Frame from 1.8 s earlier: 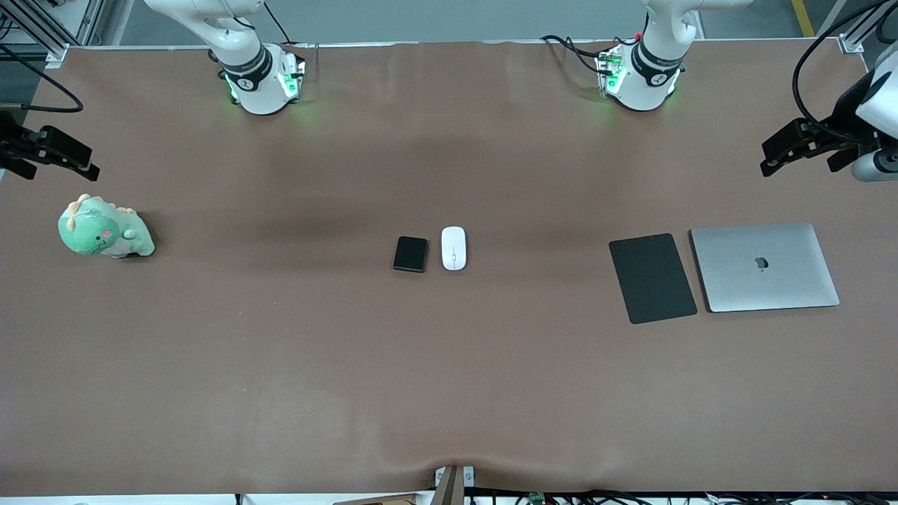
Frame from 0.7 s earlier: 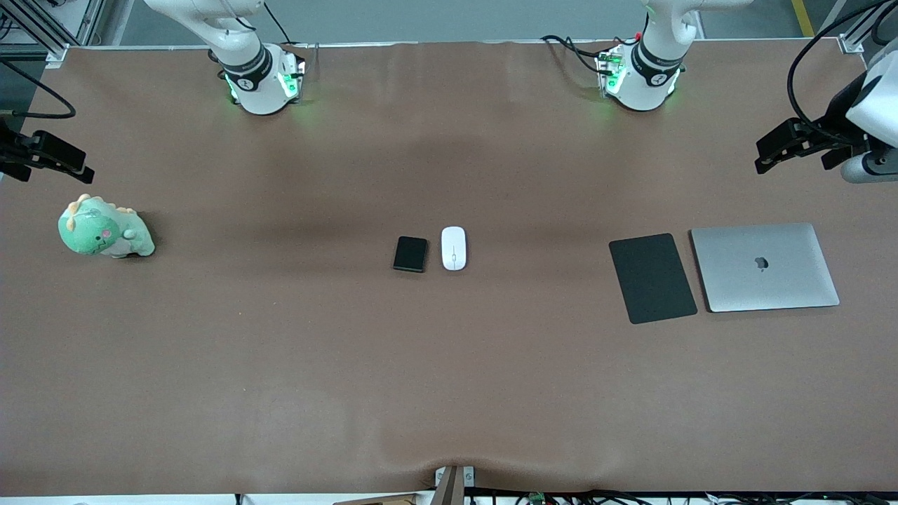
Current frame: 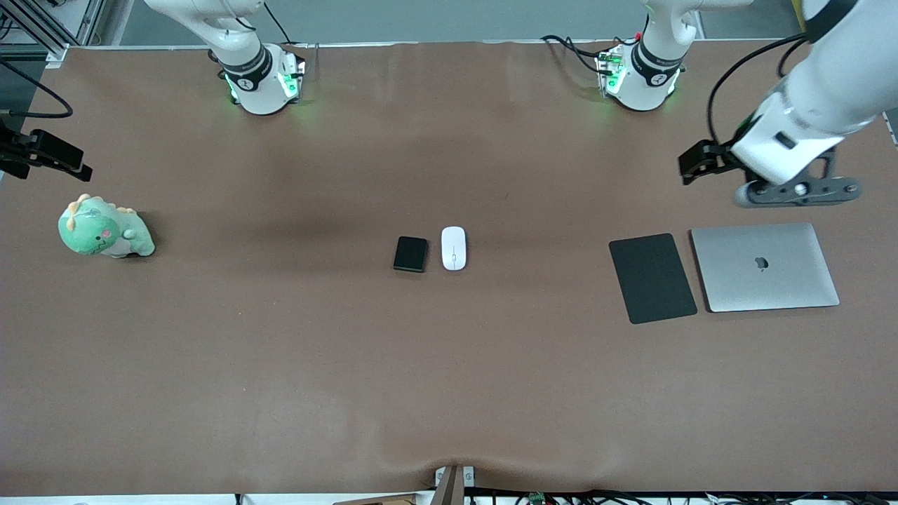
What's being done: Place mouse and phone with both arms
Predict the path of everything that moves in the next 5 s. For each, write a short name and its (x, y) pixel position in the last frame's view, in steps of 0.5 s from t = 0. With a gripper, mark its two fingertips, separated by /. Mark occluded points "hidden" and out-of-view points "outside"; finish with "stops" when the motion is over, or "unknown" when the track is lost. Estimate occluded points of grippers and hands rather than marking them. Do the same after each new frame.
robot's left gripper: (689, 179)/(747, 177) (609, 198)/(662, 195) (565, 219)/(615, 217) (527, 217)/(575, 214) (475, 228)/(518, 223) (448, 244)/(486, 238) (439, 248)/(475, 243) (435, 251)/(470, 246) (438, 249)/(469, 246) (443, 253)/(465, 251) (488, 269)/(513, 265)
robot's right gripper: (31, 174)/(88, 176) (31, 174)/(88, 176) (31, 174)/(89, 176) (31, 174)/(89, 176) (31, 174)/(89, 176) (31, 174)/(89, 177) (32, 174)/(89, 177) (32, 175)/(90, 177) (41, 180)/(98, 182) (82, 196)/(137, 194) (127, 204)/(180, 197)

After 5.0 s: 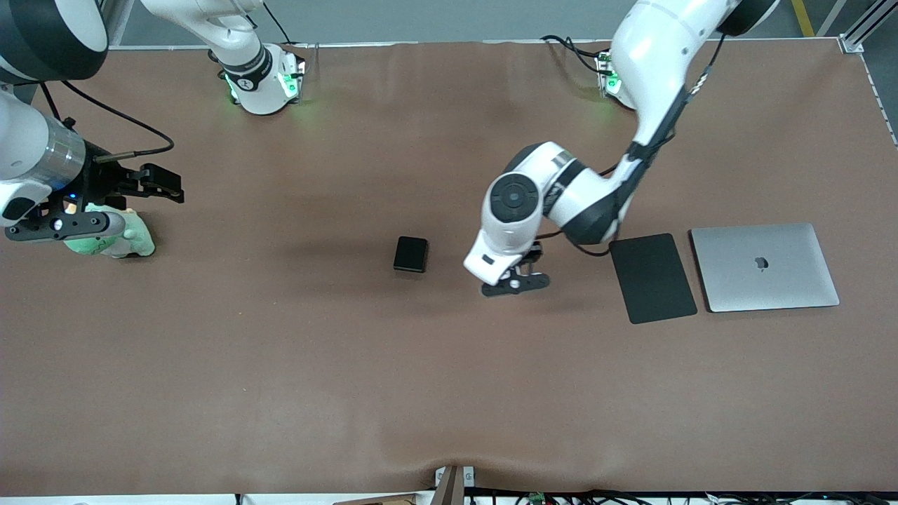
robot's left gripper: (488, 269)/(513, 265) (581, 280)/(608, 277) (642, 274)/(669, 272) (665, 277)/(690, 276) (653, 277)/(676, 277) (646, 277)/(669, 277) (642, 277)/(670, 276) (666, 285)/(706, 283) (739, 276)/(792, 270) (791, 240)/(854, 231) (793, 180)/(859, 170)
robot's right gripper: (127, 204)/(180, 197) (177, 207)/(229, 205) (226, 221)/(274, 221) (278, 227)/(325, 228) (338, 229)/(381, 232) (368, 240)/(407, 243) (382, 251)/(419, 255) (392, 258)/(428, 261) (389, 257)/(424, 260) (395, 251)/(430, 255) (395, 252)/(430, 256)

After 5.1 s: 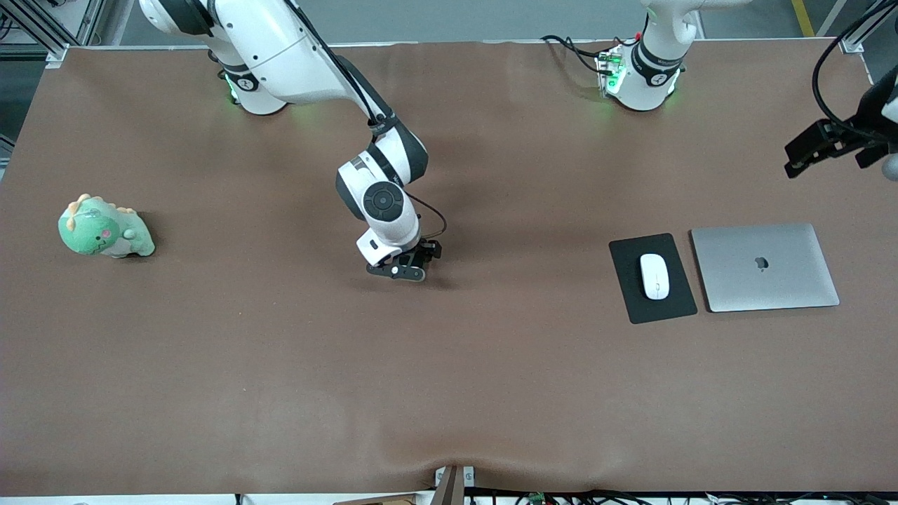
small black phone: (410, 254) (410, 256) (406, 261) (377, 269) (340, 269) (300, 264) (260, 258) (229, 252) (210, 245) (193, 241) (191, 240)
robot's right gripper: (395, 252)/(430, 256) (399, 253)/(427, 256) (394, 258)/(423, 262) (360, 263)/(390, 269) (320, 265)/(351, 271) (285, 256)/(315, 264) (238, 249)/(268, 254) (220, 250)/(250, 251) (196, 245)/(224, 245) (173, 240)/(201, 239) (181, 241)/(207, 239)

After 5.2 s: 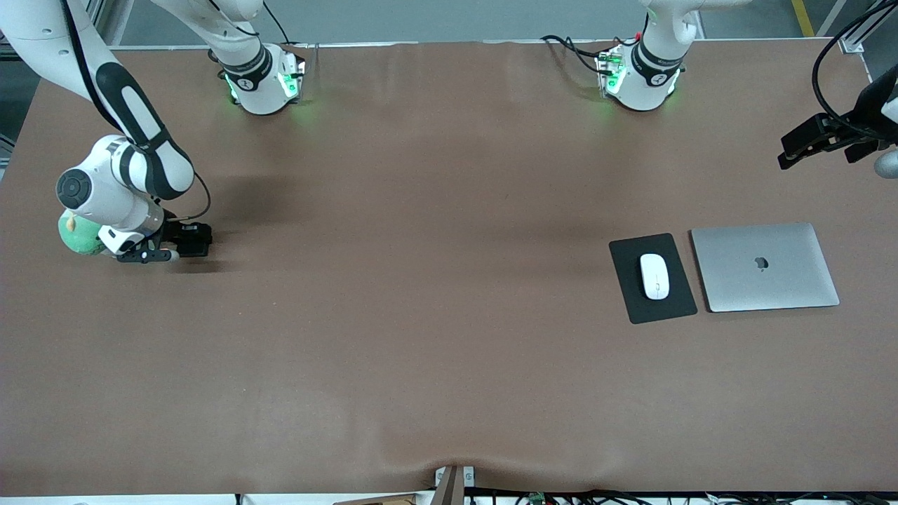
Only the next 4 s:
robot's right gripper: (180, 241)/(208, 239) (176, 244)/(208, 242) (143, 249)/(178, 246) (114, 249)/(153, 244) (78, 246)/(121, 239) (47, 219)/(99, 208) (42, 195)/(98, 187) (60, 188)/(118, 180) (53, 186)/(111, 178)

